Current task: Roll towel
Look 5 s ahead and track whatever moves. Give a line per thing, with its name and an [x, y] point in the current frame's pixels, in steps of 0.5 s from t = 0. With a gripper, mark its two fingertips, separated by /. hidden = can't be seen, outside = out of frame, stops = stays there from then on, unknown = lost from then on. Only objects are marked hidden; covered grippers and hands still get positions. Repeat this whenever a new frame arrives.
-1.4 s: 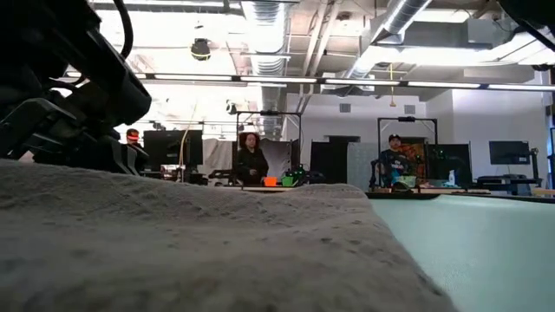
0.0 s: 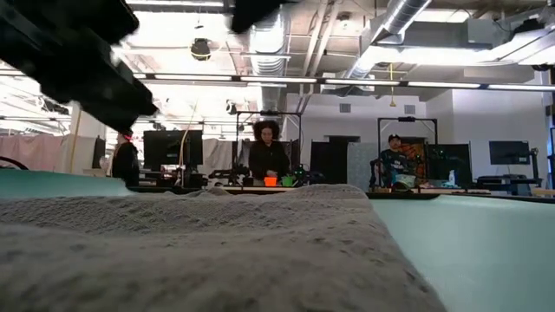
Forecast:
grey woven towel: [212, 238] [232, 240] [252, 242] [265, 242] stops
left gripper: [127, 135]/[157, 111] [153, 161]/[173, 145] [179, 186]/[188, 178] [197, 202]/[201, 198] outside outside outside outside outside [0, 121]/[0, 113] [0, 154]/[1, 134]
right gripper: [234, 33]/[243, 29] [278, 102]/[291, 100] [322, 172]/[340, 171] [350, 213]/[369, 213] outside outside outside [475, 23]/[490, 9] [438, 84]/[533, 87] [415, 193]/[550, 198] [407, 221]/[544, 229]

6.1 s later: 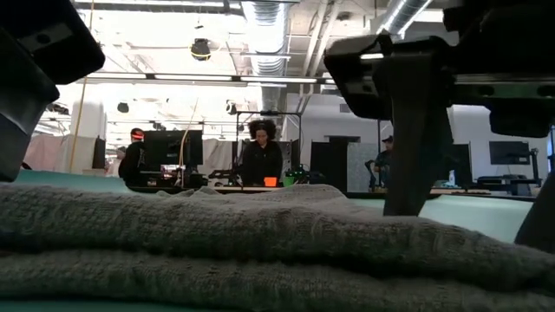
grey woven towel: [265, 241] [267, 239] [267, 239] [267, 238] [265, 237] [265, 236] [258, 205] [262, 165] [268, 132] [262, 136] [282, 144]
left gripper: [0, 243]/[4, 192] [0, 243]/[13, 195] [0, 235]/[34, 184] [0, 227]/[55, 172] [0, 238]/[4, 186] [0, 206]/[12, 176] [36, 135]/[49, 120] [24, 129]/[38, 117] [18, 94]/[35, 85] [52, 97]/[68, 90] [92, 131]/[105, 123]
right gripper: [395, 232]/[513, 250] [434, 203]/[553, 217] [426, 212]/[538, 227] [419, 222]/[522, 236] [473, 238]/[496, 241] [466, 238]/[491, 242] [494, 214]/[515, 214] [518, 157]/[538, 156] [534, 106]/[549, 113] [482, 92]/[493, 101] [468, 86]/[479, 95]

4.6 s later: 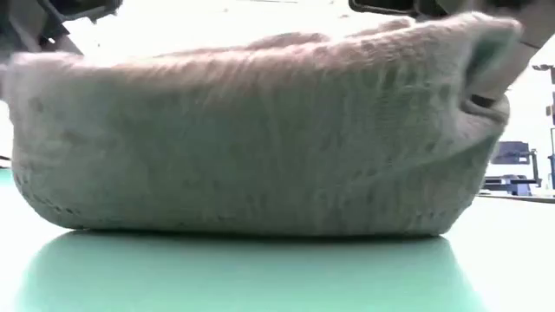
grey woven towel: [260, 139] [288, 146] [297, 163] [275, 168] [274, 179] [279, 191] [297, 195] [315, 197] [321, 203] [328, 209] [330, 208]
left gripper: [61, 100]/[76, 94] [100, 139]/[113, 130] [114, 153]/[126, 144] [93, 166]/[110, 161] [97, 173]/[115, 168] [109, 178]/[126, 173] [127, 158]/[142, 146] [150, 142]/[160, 126] [184, 173]/[191, 163] [217, 204]/[223, 200] [216, 206]/[223, 201]
right gripper: [468, 91]/[479, 101] [468, 85]/[479, 94] [472, 146]/[481, 156] [407, 125]/[419, 132] [404, 144]/[417, 149] [421, 179]/[435, 182] [444, 199]/[459, 201] [460, 205]/[477, 208] [460, 205]/[477, 208] [460, 205]/[477, 208] [458, 185]/[475, 188]

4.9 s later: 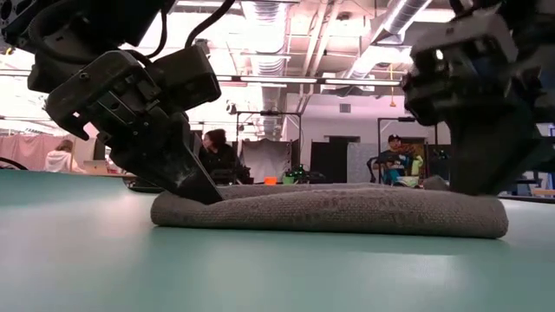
grey woven towel: [330, 209] [330, 206] [319, 205] [319, 205] [319, 205] [321, 207] [322, 209] [323, 209] [327, 204] [329, 199] [325, 199]
left gripper: [216, 205]/[223, 201] [215, 206]/[223, 202] [220, 165]/[228, 161] [223, 135]/[230, 128] [226, 143]/[233, 136] [229, 167]/[237, 160] [232, 191]/[241, 184] [233, 210]/[243, 202] [225, 207]/[237, 196] [218, 205]/[232, 191] [218, 206]/[232, 194]
right gripper: [456, 196]/[475, 198] [463, 140]/[472, 144] [492, 133]/[501, 137] [467, 181]/[489, 186] [444, 178]/[509, 194] [451, 192]/[503, 210] [458, 206]/[497, 227] [466, 212]/[493, 234] [477, 188]/[497, 204] [480, 169]/[496, 179] [455, 169]/[468, 176]

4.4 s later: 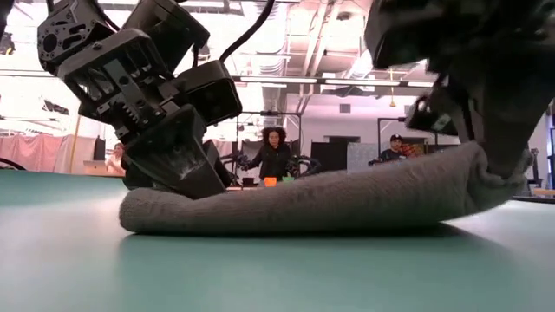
grey woven towel: [330, 199] [326, 199] [322, 199] [319, 198] [317, 198] [302, 198] [302, 198] [302, 198] [287, 195] [272, 191] [264, 186]
left gripper: [219, 205]/[232, 191] [218, 206]/[232, 193] [217, 207]/[232, 196] [217, 208]/[232, 198] [217, 209]/[189, 215] [146, 214]/[178, 182] [190, 206]/[210, 185] [234, 198]/[243, 188] [232, 200]/[240, 194] [221, 205]/[231, 198] [204, 151]/[214, 147]
right gripper: [486, 169]/[501, 179] [460, 169]/[473, 177] [434, 169]/[445, 174] [411, 166]/[420, 170] [393, 173]/[401, 178] [384, 179]/[391, 184] [383, 178]/[390, 183] [382, 177]/[388, 181] [367, 179]/[373, 182] [349, 184]/[357, 187] [343, 191]/[354, 194]

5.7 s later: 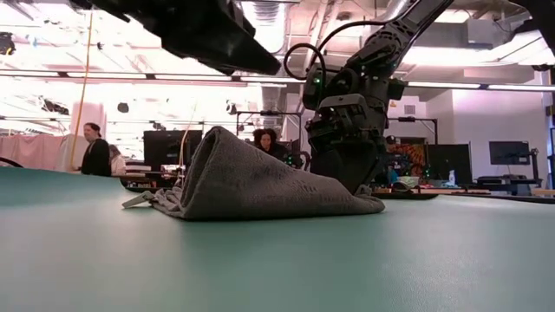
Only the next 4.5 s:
grey woven towel: [262, 185] [265, 193] [266, 197] [267, 198] [267, 199] [267, 199] [266, 199] [260, 200] [253, 200] [245, 201]
left gripper: [272, 75]/[280, 66] [245, 153]/[252, 146] [231, 187]/[238, 181] [225, 191]/[233, 186] [220, 195]/[229, 190] [219, 195]/[227, 189] [217, 194]/[226, 189] [194, 195]/[205, 189] [167, 195]/[179, 190] [139, 196]/[154, 191]
right gripper: [343, 191]/[354, 194] [343, 191]/[354, 194] [344, 190]/[354, 193] [345, 188]/[353, 192] [343, 187]/[351, 190] [334, 185]/[343, 188] [324, 183]/[334, 186] [331, 185]/[342, 186] [341, 187]/[354, 188] [351, 189]/[366, 189]

